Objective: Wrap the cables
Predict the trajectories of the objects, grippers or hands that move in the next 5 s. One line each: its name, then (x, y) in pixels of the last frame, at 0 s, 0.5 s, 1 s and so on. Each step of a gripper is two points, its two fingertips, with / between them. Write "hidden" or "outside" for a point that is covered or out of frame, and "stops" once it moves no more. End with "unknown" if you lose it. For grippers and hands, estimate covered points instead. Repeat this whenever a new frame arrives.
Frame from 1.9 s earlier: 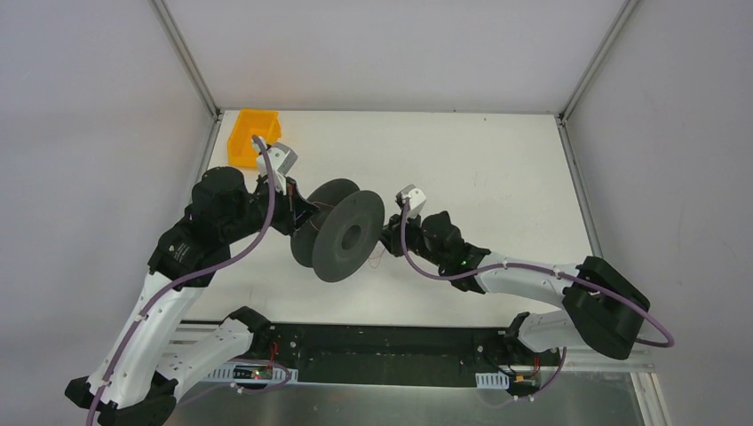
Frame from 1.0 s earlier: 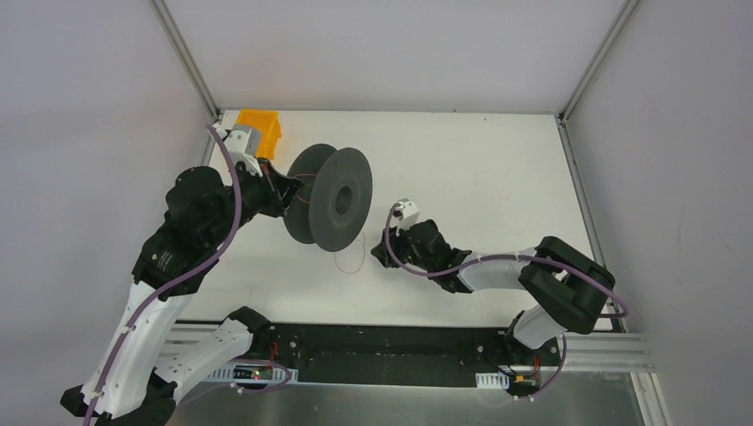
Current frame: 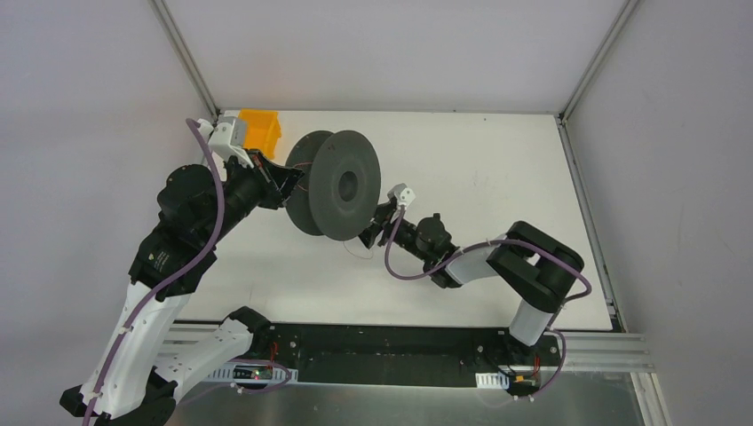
dark grey spool: (333, 186) (333, 177) (313, 167) (307, 179) (310, 207) (310, 234) (303, 216) (303, 189) (291, 170) (282, 155) (279, 139)
thin red wire: (332, 213) (331, 200) (331, 200) (338, 218) (352, 250) (364, 220) (357, 227) (350, 228) (343, 222) (346, 211) (357, 196)
robot's left gripper: (302, 168)/(303, 168) (300, 163)/(301, 163) (284, 152)/(285, 152) (271, 148)/(272, 148) (301, 182)/(302, 182) (306, 207)/(306, 207) (299, 199)/(300, 199) (282, 161)/(283, 161) (261, 157)/(261, 157) (246, 143)/(246, 142) (245, 129)/(245, 128)
robot's right gripper: (349, 222)/(362, 208) (343, 225)/(347, 221) (364, 245)/(364, 245) (365, 261)/(365, 261) (390, 236)/(390, 236) (410, 215)/(410, 215) (405, 227)/(405, 227) (400, 281)/(400, 281) (395, 319)/(395, 319) (406, 288)/(406, 288) (450, 254)/(450, 254)

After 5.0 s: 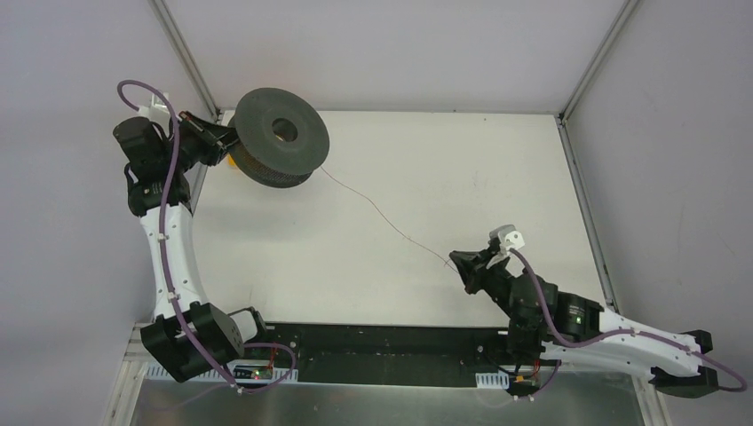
dark grey spool: (279, 138) (263, 120) (276, 134) (315, 182) (337, 222) (337, 233) (345, 242) (350, 229) (355, 213) (361, 188) (344, 177)
thin red wire: (358, 194) (354, 181) (343, 198) (351, 231) (372, 245) (372, 211) (383, 182) (387, 198) (390, 215) (399, 205) (382, 196)
robot's left gripper: (244, 128)/(244, 127) (224, 111)/(224, 111) (232, 127)/(232, 127) (304, 171)/(304, 171) (333, 198)/(333, 198) (328, 205)/(329, 205) (340, 216)/(341, 216) (346, 231)/(347, 232) (327, 193)/(328, 193) (328, 178)/(328, 178) (311, 172)/(311, 172)
robot's right gripper: (451, 253)/(451, 253) (466, 254)/(466, 254) (420, 275)/(420, 275) (377, 255)/(377, 255) (391, 161)/(391, 161) (396, 126)/(396, 126) (409, 87)/(409, 87) (442, 125)/(442, 125) (443, 190)/(443, 190) (453, 212)/(453, 212) (439, 230)/(439, 230)

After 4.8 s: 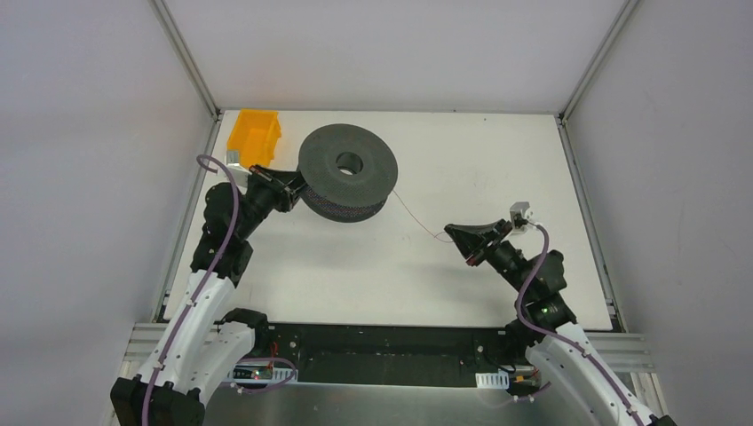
dark grey spool: (347, 173) (336, 186) (336, 202) (339, 222) (333, 229) (330, 224) stops
thin red wire: (391, 192) (363, 205) (331, 213) (333, 220) (332, 221) (337, 216) (343, 211) stops
robot's left gripper: (313, 170)/(313, 170) (305, 182)/(305, 182) (309, 192)/(310, 192) (320, 205)/(321, 205) (323, 212)/(324, 212) (325, 195)/(325, 196) (331, 197)/(331, 197) (333, 197)/(334, 198) stops
robot's right gripper: (446, 226)/(446, 226) (409, 241)/(409, 241) (349, 234)/(349, 234) (329, 204)/(329, 204) (350, 178)/(350, 178) (363, 192)/(363, 192) (374, 190)/(374, 190) (372, 180)/(372, 180) (368, 194)/(368, 194) (361, 196)/(362, 196) (375, 198)/(377, 200)

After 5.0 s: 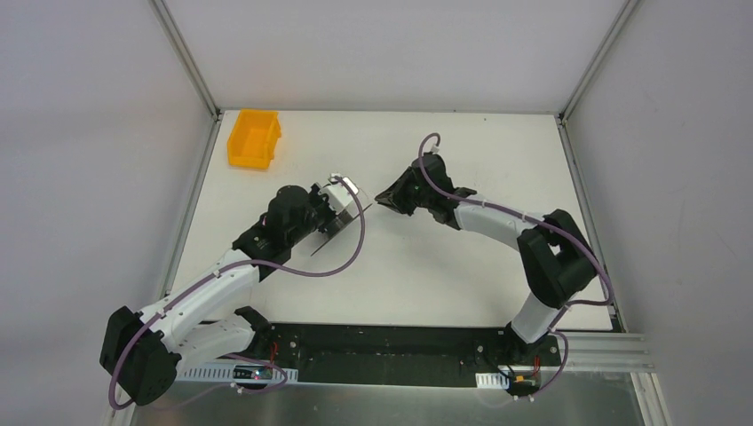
dark grey spool: (335, 221) (333, 226) (327, 222) (318, 208) (314, 200) (310, 196) (309, 194) (315, 196) (325, 200) (341, 204) (347, 206)
thin red wire: (342, 212) (312, 244) (309, 239) (307, 228) (306, 219) (305, 214) (305, 212) (312, 212) (320, 214) (331, 216) (336, 217)
robot's left gripper: (337, 197)/(338, 198) (333, 200)/(334, 201) (322, 193)/(322, 194) (304, 183)/(304, 183) (293, 177)/(294, 177) (291, 175)/(292, 175) (288, 174)/(288, 174) (294, 180)/(294, 179) (298, 187)/(298, 186) (317, 196)/(317, 195) (320, 197)/(321, 197)
robot's right gripper: (377, 198)/(379, 200) (405, 192)/(408, 194) (394, 216)/(400, 212) (357, 268)/(361, 257) (321, 269)/(322, 258) (311, 263)/(311, 253) (302, 259)/(302, 252) (320, 258)/(320, 258) (320, 247)/(320, 247) (317, 229)/(317, 229) (333, 221)/(333, 221)

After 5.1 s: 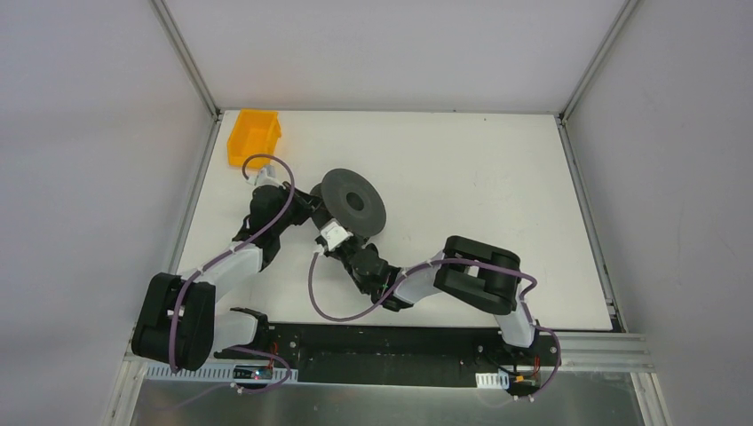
dark grey spool: (347, 206) (346, 205) (347, 206) (348, 204) (347, 202) (347, 201) (346, 201) (351, 198) (359, 197) stops
thin red wire: (337, 217) (335, 215) (335, 215) (337, 213) (337, 211) (337, 211) (335, 212) (341, 213) (353, 213) stops
robot's right gripper: (334, 220)/(334, 220) (333, 219)/(333, 219) (332, 216)/(332, 216) (332, 215)/(332, 215) (336, 218)/(339, 216) (332, 219)/(340, 215) (335, 222)/(343, 217) (350, 229)/(366, 219) (372, 237)/(392, 225) (380, 236)/(402, 224) (384, 234)/(407, 222)

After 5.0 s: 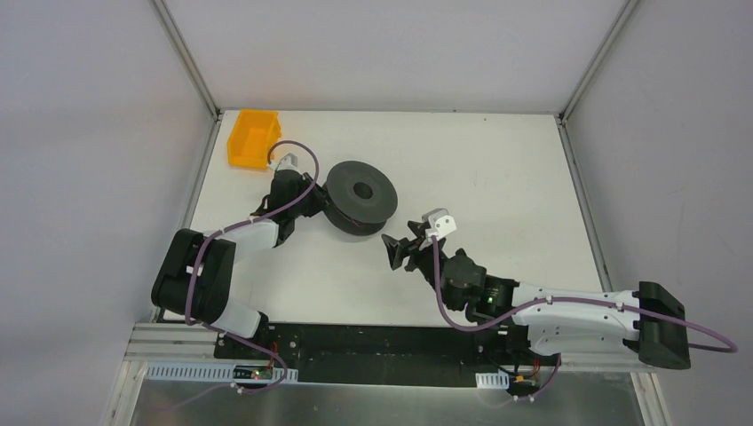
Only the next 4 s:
dark grey spool: (359, 198) (358, 202) (358, 204) (356, 206) (356, 209) stops
robot's left gripper: (329, 198)/(332, 197) (327, 202)/(331, 200) (325, 206)/(330, 203) (323, 208)/(328, 206) (322, 211)/(327, 209) (320, 223)/(326, 219) (317, 226)/(323, 222) (301, 204)/(330, 198) (297, 207)/(326, 220)
robot's right gripper: (384, 234)/(407, 222) (386, 232)/(410, 221) (387, 232)/(411, 221) (388, 233)/(412, 222) (387, 235)/(411, 223) (389, 234)/(413, 222) (389, 235)/(412, 224) (396, 237)/(432, 230) (440, 228)/(477, 234)

